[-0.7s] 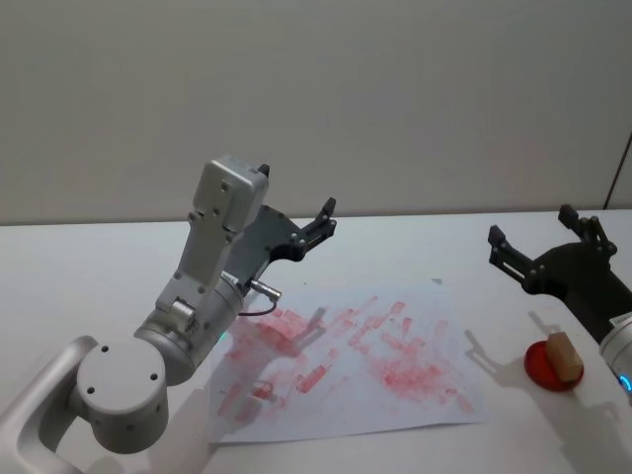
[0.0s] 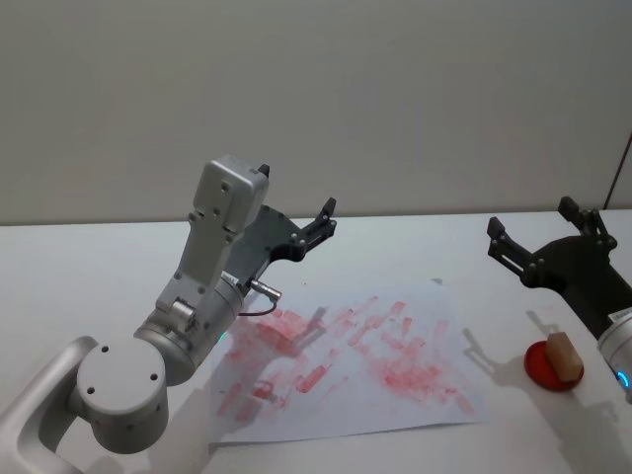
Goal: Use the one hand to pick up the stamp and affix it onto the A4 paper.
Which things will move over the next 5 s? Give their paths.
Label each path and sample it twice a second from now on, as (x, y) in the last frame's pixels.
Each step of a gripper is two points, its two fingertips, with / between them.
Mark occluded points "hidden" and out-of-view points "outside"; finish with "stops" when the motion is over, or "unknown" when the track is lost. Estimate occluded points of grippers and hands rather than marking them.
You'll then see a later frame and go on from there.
wooden stamp: (563, 357) (563, 357) (563, 357) (563, 357) (563, 357) (563, 357) (563, 357) (559, 353) (535, 323) (475, 299) (428, 317)
robot's right gripper: (493, 226)/(559, 206) (494, 228)/(561, 208) (532, 281)/(603, 264) (567, 330)/outside (553, 356)/(621, 342) (535, 363)/(599, 348) (541, 361)/(577, 351) (551, 359)/(565, 355) (530, 327)/(544, 323) (470, 301)/(483, 294) (412, 319)/(424, 312)

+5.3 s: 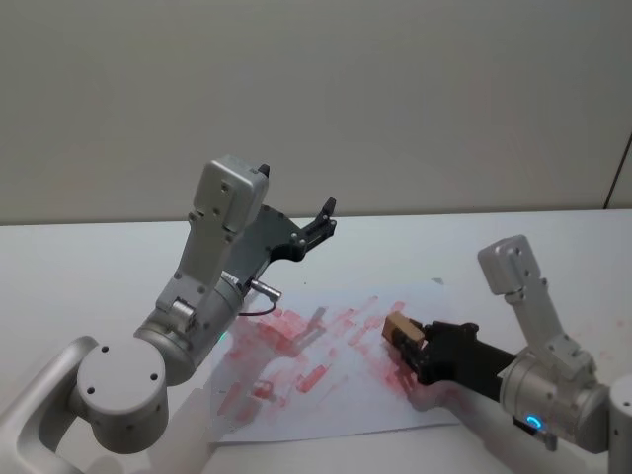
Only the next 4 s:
wooden stamp: (403, 334) (397, 338) (402, 330) (446, 275) (519, 296) (570, 331) (569, 345) (558, 343) (554, 349)
robot's right gripper: (397, 337)/(407, 330) (388, 352)/(398, 344) (388, 334)/(398, 327) (430, 275)/(442, 269) (521, 286)/(535, 283) (565, 339)/(580, 337) (561, 349)/(575, 346) (544, 338)/(566, 332) (526, 338)/(575, 325)

